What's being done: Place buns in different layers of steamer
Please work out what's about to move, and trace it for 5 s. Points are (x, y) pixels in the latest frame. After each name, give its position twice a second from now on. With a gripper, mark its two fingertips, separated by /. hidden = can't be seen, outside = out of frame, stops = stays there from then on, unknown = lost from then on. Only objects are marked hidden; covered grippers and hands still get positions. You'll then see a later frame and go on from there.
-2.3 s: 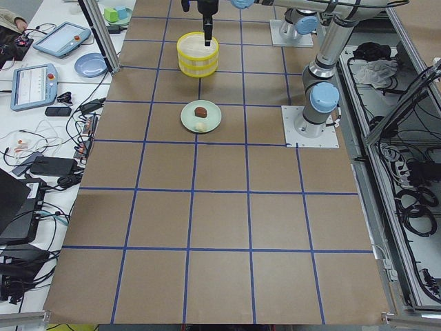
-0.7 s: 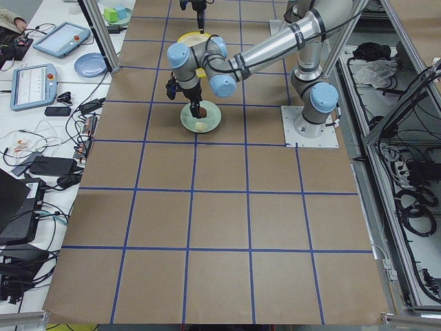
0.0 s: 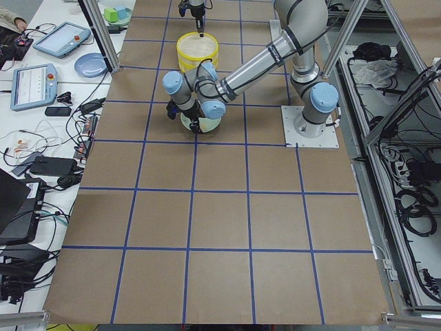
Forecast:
white bun: (200, 126) (200, 126) (195, 121) (196, 96) (198, 64) (205, 57) (207, 58) (207, 59) hidden hidden hidden
yellow upper steamer layer: (198, 50) (198, 42) (196, 25) (195, 15) (195, 7) (195, 6) (196, 7) (196, 12) (197, 23) (198, 33) (201, 42)
robot's left gripper: (201, 133)/(202, 117) (203, 129)/(203, 123) (198, 123)/(198, 121) (191, 94)/(191, 93) (197, 61)/(196, 60) (208, 53)/(207, 53) (209, 57)/(207, 50) (200, 69)/(199, 59) (190, 97)/(192, 84) (196, 116)/(198, 104) (200, 120)/(202, 108)
robot's right gripper: (203, 39)/(203, 37) (200, 32)/(201, 31) (199, 15)/(199, 14) (199, 0)/outside outside outside outside outside (201, 2)/(201, 1) (203, 18)/(203, 17) (206, 31)/(206, 30)

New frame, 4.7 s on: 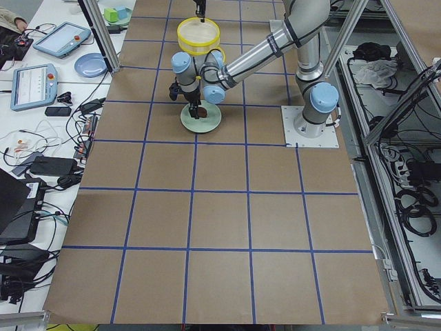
brown bun: (201, 112) (201, 112) (199, 102) (198, 91) (197, 79) (202, 59) (207, 48) (207, 45) (206, 46) stops
yellow upper steamer layer: (198, 37) (201, 45) (203, 48) (204, 49) stops
robot's left gripper: (198, 119)/(200, 106) (201, 120)/(202, 109) (201, 116)/(202, 113) (197, 109)/(198, 107) (196, 86)/(196, 84) (202, 61)/(202, 59) (208, 49)/(208, 48) (208, 51)/(207, 50) (208, 52)/(206, 45) (209, 50)/(205, 38) (199, 58)/(197, 45)
robot's right gripper: (204, 24)/(204, 23) (207, 33)/(207, 32) (208, 38)/(209, 37) (211, 39)/(211, 38) (209, 39)/(210, 33) (204, 22)/(207, 11) (205, 3)/outside outside outside outside outside

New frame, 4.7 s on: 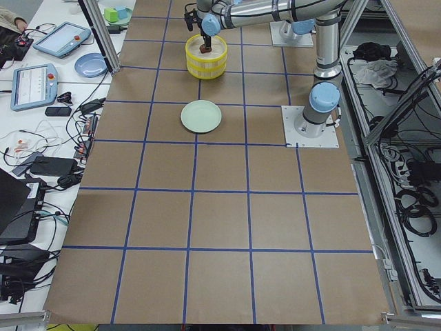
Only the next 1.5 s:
robot's left gripper: (207, 51)/(203, 38) (196, 62)/(196, 49) (197, 56)/(198, 43) (200, 45)/(200, 32)

